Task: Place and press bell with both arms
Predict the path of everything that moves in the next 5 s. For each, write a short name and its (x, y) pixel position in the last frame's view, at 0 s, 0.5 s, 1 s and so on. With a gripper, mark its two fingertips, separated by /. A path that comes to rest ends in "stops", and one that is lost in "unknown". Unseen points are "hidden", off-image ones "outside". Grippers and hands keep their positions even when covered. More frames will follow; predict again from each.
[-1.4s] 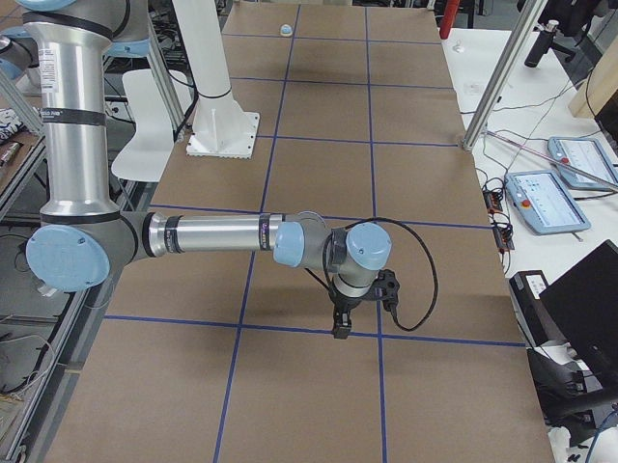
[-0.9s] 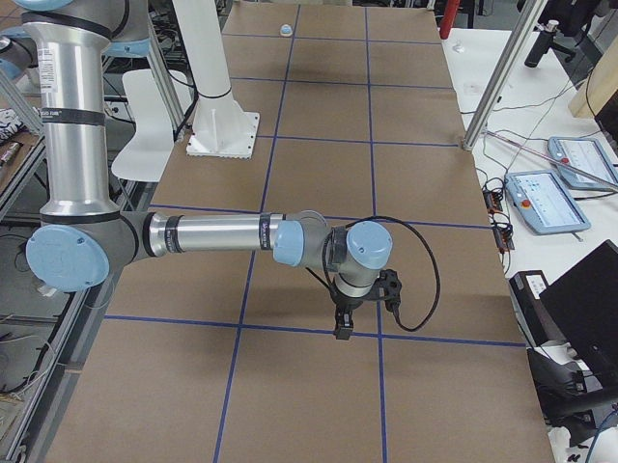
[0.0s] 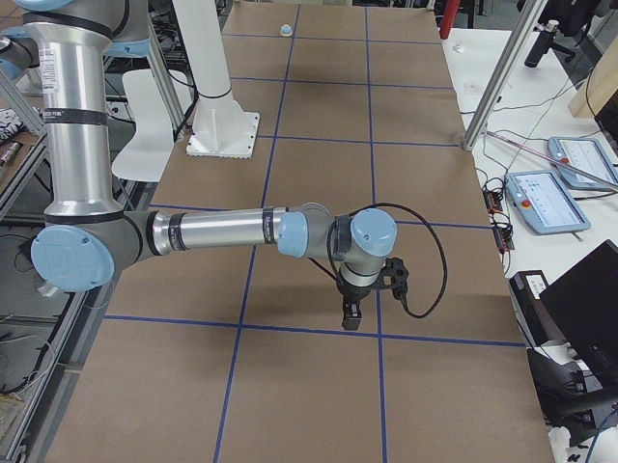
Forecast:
robot's left gripper: outside outside outside/(323, 12) (285, 12)/(301, 20) (275, 19)/(291, 22) (274, 29)/(289, 32) (270, 34)/(286, 36) (264, 37)/(280, 39) stops

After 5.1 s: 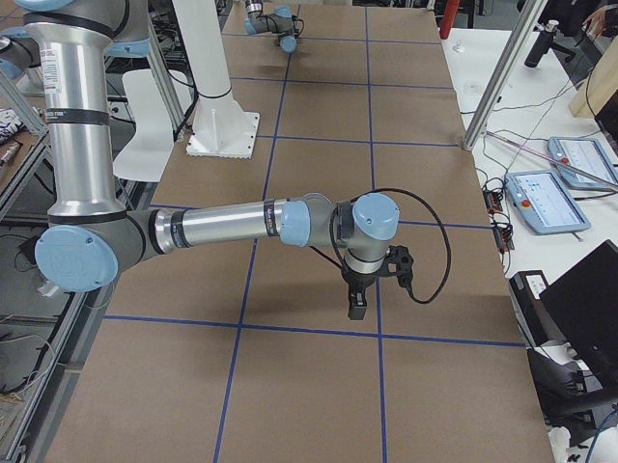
small blue and white bell: hidden hidden hidden hidden hidden hidden hidden (381, 41) (384, 62) (384, 91) (377, 112)
robot's left gripper: (264, 34)/(279, 36) (264, 34)/(279, 37) (265, 34)/(279, 36) (268, 32)/(278, 34) (267, 18)/(277, 21) (292, 18)/(302, 25) (329, 17)/(338, 26) (360, 31)/(366, 40) (379, 70)/(382, 78) (378, 99)/(377, 106) (373, 126)/(371, 134)

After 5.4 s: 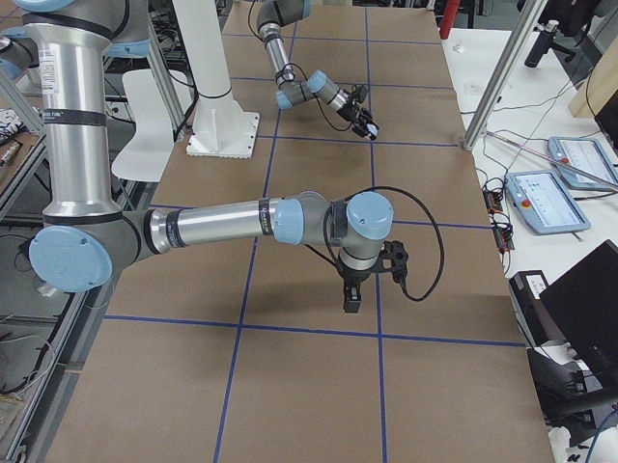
small blue and white bell: (371, 130) (367, 134) (363, 138) (360, 141) (356, 143) stops
robot's left gripper: (369, 137)/(366, 145) (362, 143)/(360, 151) (361, 144)/(358, 153) (359, 142)/(355, 154) (368, 133)/(363, 145) (396, 105)/(393, 117) (402, 75)/(398, 86) (391, 59)/(387, 69) (382, 55)/(378, 66) (374, 41)/(369, 53) (373, 30)/(367, 42)
robot's right gripper: (346, 273)/(348, 306) (346, 272)/(348, 306) (346, 272)/(348, 306) (347, 271)/(349, 305) (358, 260)/(363, 293) (383, 222)/(391, 253) (394, 167)/(397, 189) (375, 132)/(375, 133) (360, 115)/(360, 115) (360, 120)/(360, 120) (362, 128)/(362, 128)

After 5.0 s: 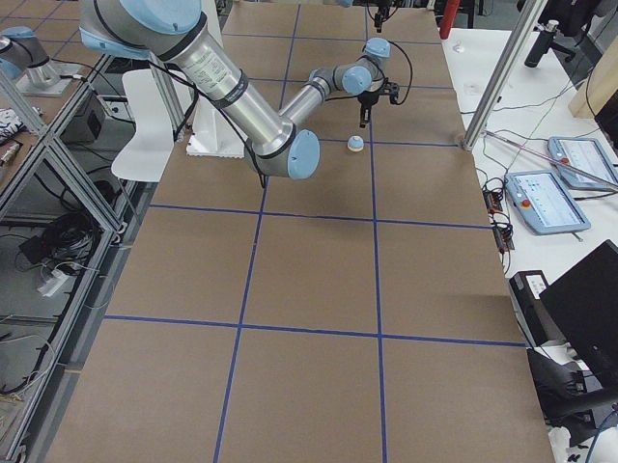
robot's left gripper: (373, 30)/(367, 42) (373, 29)/(367, 41) (373, 29)/(367, 41) (373, 29)/(367, 41) (373, 29)/(367, 41) (373, 29)/(367, 41) (374, 27)/(368, 40) (369, 22)/(362, 34) (362, 2)/(355, 13) outside/(342, 0) outside/(330, 0)
robot's right gripper: (362, 128)/(362, 128) (360, 133)/(360, 133) (359, 137)/(359, 137) (358, 139)/(358, 139) (357, 141)/(357, 141) (357, 140)/(357, 140) (365, 127)/(365, 127) (366, 138)/(366, 151) (369, 196)/(373, 219) (351, 266)/(357, 295) (335, 290)/(338, 322)

